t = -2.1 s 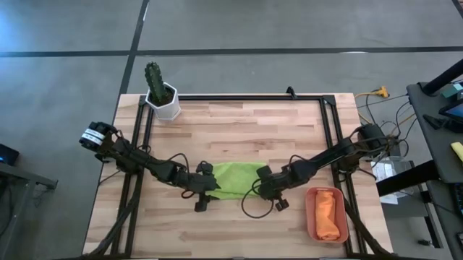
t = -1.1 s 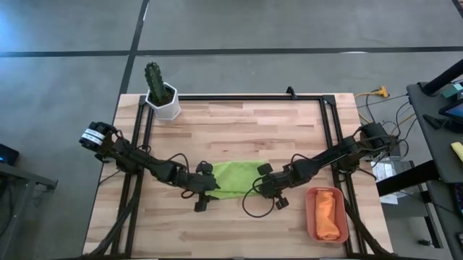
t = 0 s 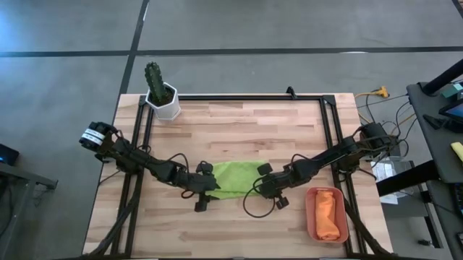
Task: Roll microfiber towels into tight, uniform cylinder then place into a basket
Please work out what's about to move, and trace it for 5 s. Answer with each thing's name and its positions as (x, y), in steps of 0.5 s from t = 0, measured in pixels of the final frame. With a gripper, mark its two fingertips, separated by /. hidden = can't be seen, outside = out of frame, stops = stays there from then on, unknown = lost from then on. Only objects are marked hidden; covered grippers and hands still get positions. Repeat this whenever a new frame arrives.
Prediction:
green microfiber towel: (237, 180) (237, 180) (237, 180) (237, 180) (237, 180) (240, 180) (241, 182) (243, 183) (245, 184) stops
robot's right gripper: (261, 193)/(260, 190) (261, 191)/(260, 188) (261, 192)/(260, 189) (261, 191)/(261, 189) (262, 184)/(262, 184) (269, 183)/(269, 183) (273, 190)/(273, 190) (275, 193)/(275, 193) (277, 194)/(276, 194) (278, 197)/(277, 197) (278, 196)/(276, 192)

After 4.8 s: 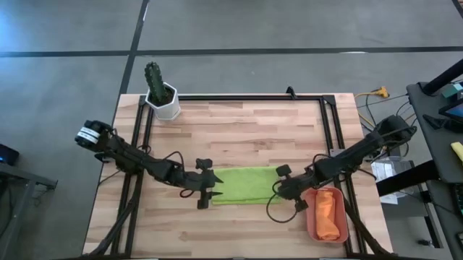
green microfiber towel: (247, 186) (247, 186) (247, 186) (247, 186) (247, 186) (247, 186) (247, 188) (248, 190) (251, 194) stops
robot's left gripper: (223, 182)/(223, 192) (223, 183)/(222, 192) (223, 183)/(222, 192) (223, 183)/(222, 192) (223, 183)/(222, 192) (223, 183)/(223, 192) (223, 183)/(223, 192) (223, 183)/(223, 192) (224, 183)/(223, 193) (224, 183)/(224, 193) (243, 192)/(241, 202)
robot's right gripper: (279, 195)/(278, 194) (278, 197)/(275, 190) (277, 196)/(275, 192) (277, 195)/(276, 193) (277, 196)/(276, 194) (277, 196)/(276, 193) (275, 195)/(275, 195) (278, 201)/(278, 201) (282, 212)/(282, 212) (275, 206)/(275, 206) (271, 195)/(271, 195)

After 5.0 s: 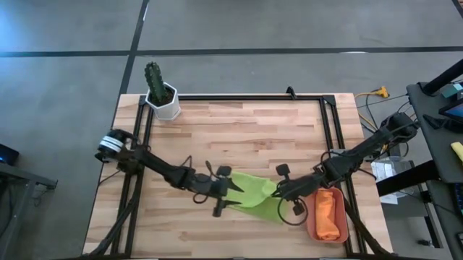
robot's left gripper: (243, 192)/(241, 202) (266, 195)/(265, 205) (265, 189)/(266, 199) (251, 198)/(251, 208) (238, 192)/(238, 202) (227, 188)/(228, 197) (218, 185)/(219, 194) (218, 189)/(219, 195) (218, 188)/(218, 195) (219, 186)/(220, 192) (220, 188)/(220, 188)
robot's right gripper: (271, 195)/(271, 195) (270, 191)/(270, 191) (271, 191)/(271, 191) (271, 190)/(271, 190) (273, 188)/(273, 188) (274, 189)/(274, 189) (275, 188)/(275, 188) (273, 182)/(273, 182) stops

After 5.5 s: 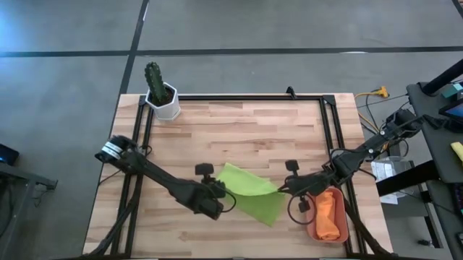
robot's left gripper: (219, 181)/(219, 181) (218, 181)/(218, 181) (218, 178)/(218, 178) (218, 178)/(218, 178) (219, 181)/(219, 181) (219, 179)/(219, 179) (219, 181)/(219, 181) (218, 181)/(218, 181) (217, 182)/(217, 182) (215, 180)/(216, 186) (207, 176)/(209, 184)
robot's right gripper: (277, 191)/(277, 190) (284, 205)/(284, 205) (283, 215)/(283, 215) (278, 220)/(278, 220) (279, 223)/(279, 223) (278, 224)/(278, 224) (275, 227)/(275, 227) (270, 232)/(270, 232) (270, 232)/(266, 228) (274, 218)/(271, 211) (281, 209)/(278, 204)

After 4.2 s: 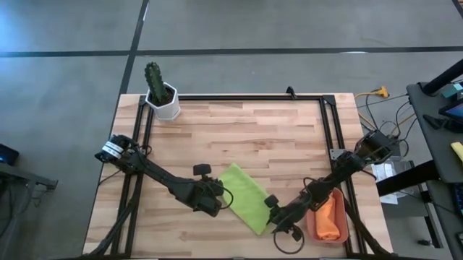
green microfiber towel: (245, 199) (245, 199) (245, 199) (245, 199) (243, 198) (234, 196) (230, 199) stops
robot's left gripper: (217, 182)/(217, 183) (209, 178)/(211, 186) (220, 180)/(221, 189) (248, 182)/(250, 191) (261, 207)/(261, 216) (241, 205)/(240, 214) (236, 211)/(233, 220) (235, 211)/(232, 220) (237, 212)/(234, 221) stops
robot's right gripper: (271, 232)/(266, 226) (277, 213)/(274, 208) (282, 211)/(279, 206) (282, 200)/(280, 198) (277, 206)/(277, 206) (266, 207)/(266, 207) (253, 214)/(253, 214) (257, 218)/(257, 218) (261, 219)/(260, 218) (262, 220)/(257, 216) (261, 222)/(257, 220)

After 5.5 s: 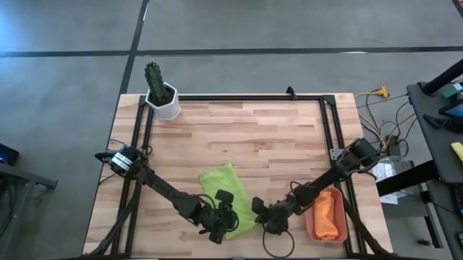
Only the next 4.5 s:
green microfiber towel: (229, 201) (226, 201) (224, 198) (224, 195) (224, 193) (224, 192) (223, 191) (221, 188) stops
robot's left gripper: (236, 214)/(234, 223) (234, 221)/(232, 230) (236, 219)/(237, 229) (236, 218)/(237, 228) (230, 213)/(233, 222) (228, 216)/(229, 218) (225, 212)/(225, 212) (215, 201)/(215, 201) (211, 187)/(211, 187) (210, 183)/(210, 183)
robot's right gripper: (256, 222)/(256, 222) (251, 218)/(251, 218) (241, 211)/(241, 210) (239, 203)/(239, 203) (238, 200)/(238, 200) (239, 196)/(239, 196) (239, 196)/(239, 196) (236, 184)/(236, 184) (234, 175)/(234, 175) (232, 171)/(232, 171)

